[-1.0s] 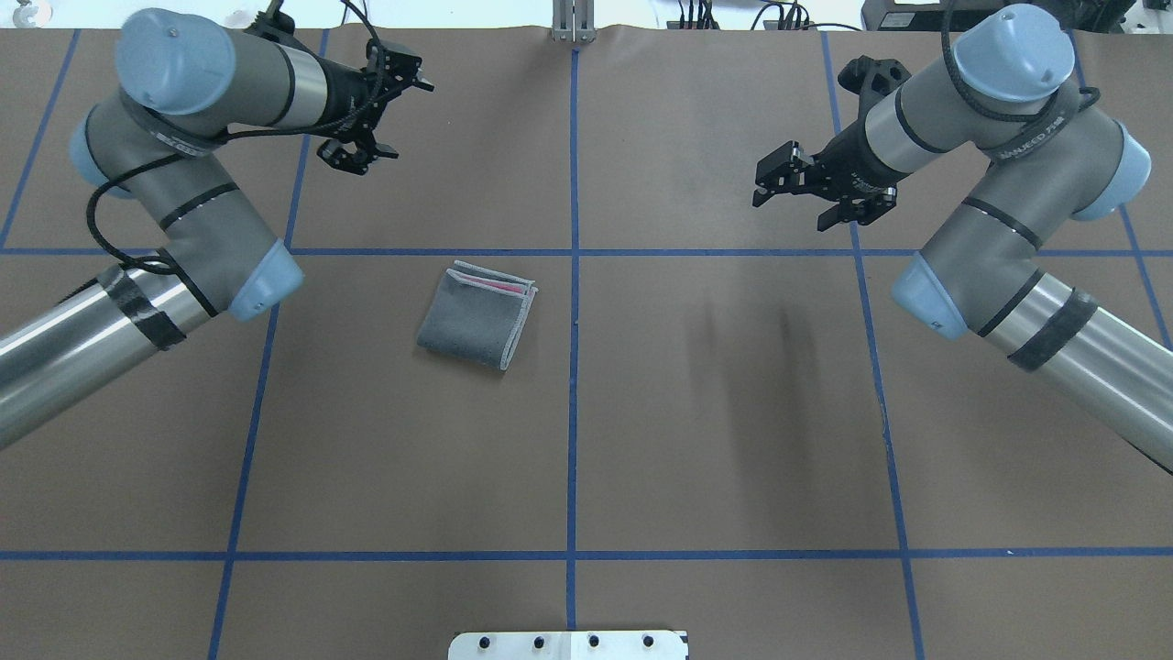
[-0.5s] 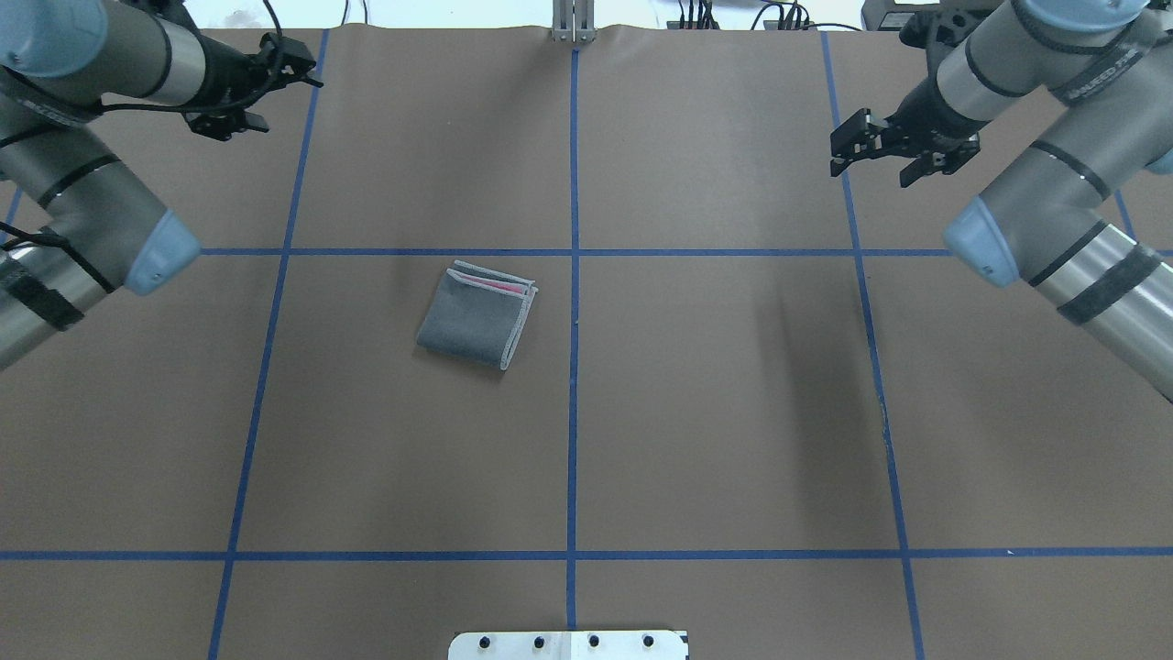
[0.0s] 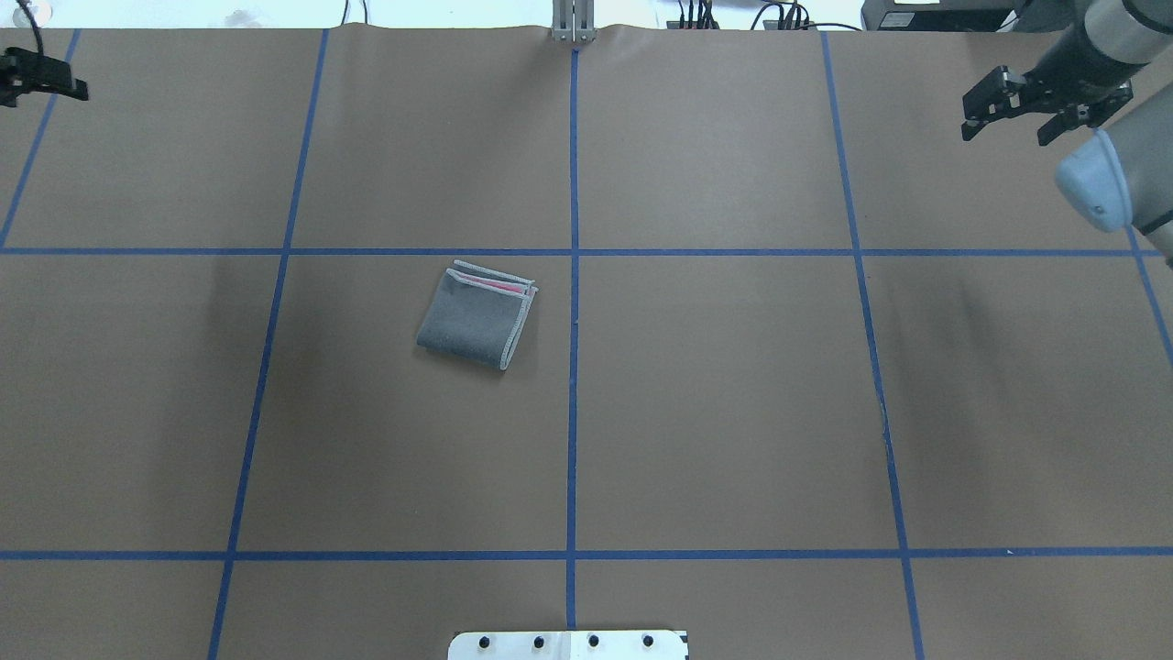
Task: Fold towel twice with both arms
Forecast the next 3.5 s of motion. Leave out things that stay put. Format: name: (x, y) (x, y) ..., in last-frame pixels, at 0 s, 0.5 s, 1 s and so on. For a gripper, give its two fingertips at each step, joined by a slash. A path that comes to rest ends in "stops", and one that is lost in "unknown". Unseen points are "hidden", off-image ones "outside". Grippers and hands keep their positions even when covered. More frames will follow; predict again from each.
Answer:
robot's left gripper: (51, 106)/(116, 97) outside outside outside outside outside outside outside
robot's right gripper: (965, 136)/(1036, 139) (1068, 176)/(1140, 177) (1163, 175)/outside outside outside outside outside outside

